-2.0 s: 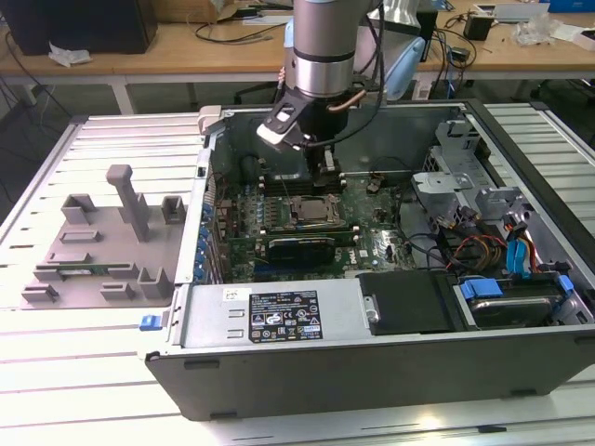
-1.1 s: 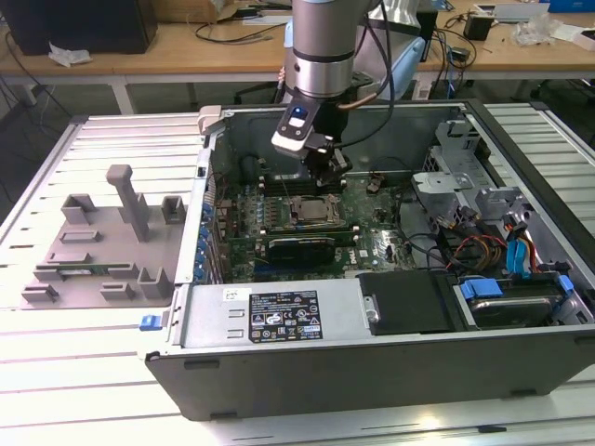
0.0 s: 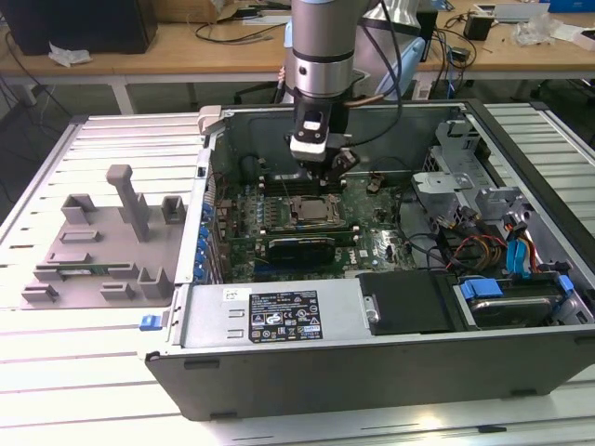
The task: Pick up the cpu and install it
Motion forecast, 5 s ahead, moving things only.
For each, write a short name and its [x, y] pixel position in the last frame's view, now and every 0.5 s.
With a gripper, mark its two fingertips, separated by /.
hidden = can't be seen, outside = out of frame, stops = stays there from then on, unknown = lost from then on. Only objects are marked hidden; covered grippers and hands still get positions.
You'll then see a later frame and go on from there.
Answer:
gripper: [320, 194]/[320, 194] [320, 194]/[320, 194] [321, 194]/[320, 194] [321, 194]/[321, 193] [321, 193]/[321, 193] [321, 193]/[321, 193] [322, 193]/[321, 194] [321, 196]/[321, 196] [307, 202]/[307, 202] [300, 206]/[300, 206] [297, 208]/[296, 208]

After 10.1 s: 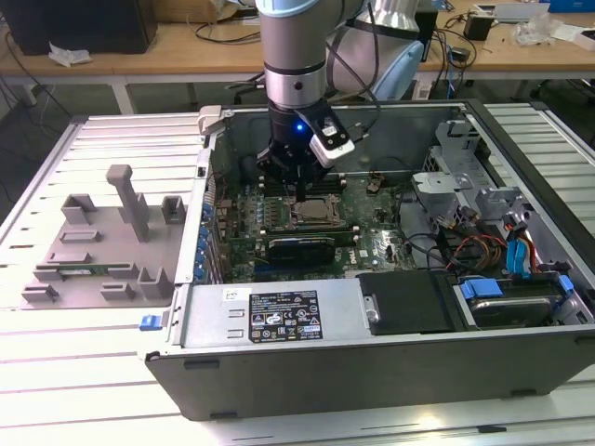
gripper: [302, 200]/[302, 200] [315, 200]/[315, 200] [318, 198]/[318, 198] [319, 191]/[318, 191] [319, 191]/[318, 191] [319, 191]/[318, 191] [318, 191]/[318, 191] [313, 191]/[312, 191] [308, 191]/[308, 191] [305, 191]/[304, 191] [299, 191]/[299, 191]

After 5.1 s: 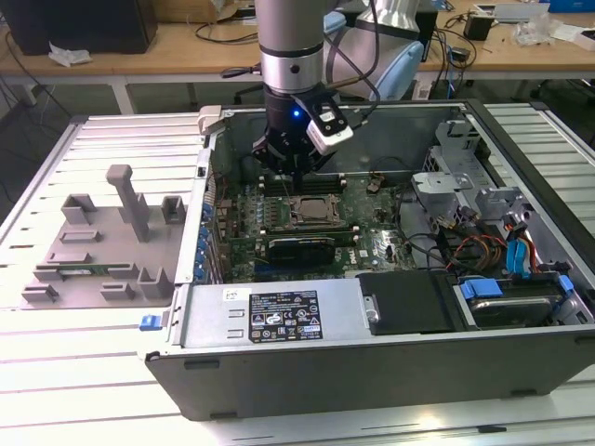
gripper: [299, 191]/[299, 191] [299, 190]/[299, 190] [299, 188]/[299, 188] [299, 186]/[298, 186] [298, 184]/[298, 184] [294, 184]/[293, 184] [281, 184]/[281, 184] [274, 184]/[274, 184] [274, 184]/[273, 184] [272, 178]/[272, 178] [271, 175]/[271, 175]

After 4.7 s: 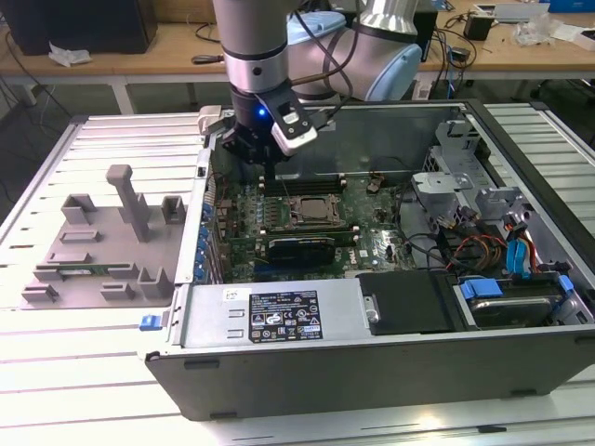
metal CPU socket locking lever: [284, 186] [284, 186] [284, 186] [284, 186] [285, 185] [286, 184] [289, 184] [294, 185] [299, 186] [304, 188] [307, 189]
gripper: [272, 177]/[271, 177] [271, 175]/[270, 175] [271, 175]/[270, 175] [270, 173]/[270, 173] [271, 172]/[271, 172] [279, 172]/[279, 172] [287, 172]/[287, 172] [296, 172]/[295, 172] [296, 173]/[295, 173] [296, 175]/[296, 175] [300, 177]/[299, 177]

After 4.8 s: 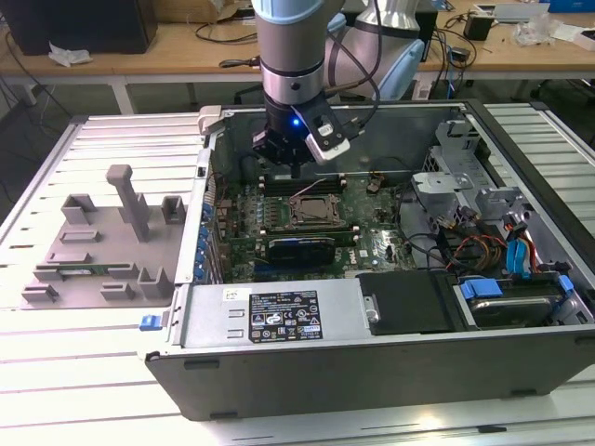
gripper: [298, 176]/[298, 176] [301, 178]/[300, 178] [304, 181]/[303, 181] [310, 184]/[309, 184] [312, 185]/[312, 185] [314, 184]/[314, 184] [314, 183]/[314, 183] [313, 185]/[313, 185] [314, 187]/[314, 187] stops

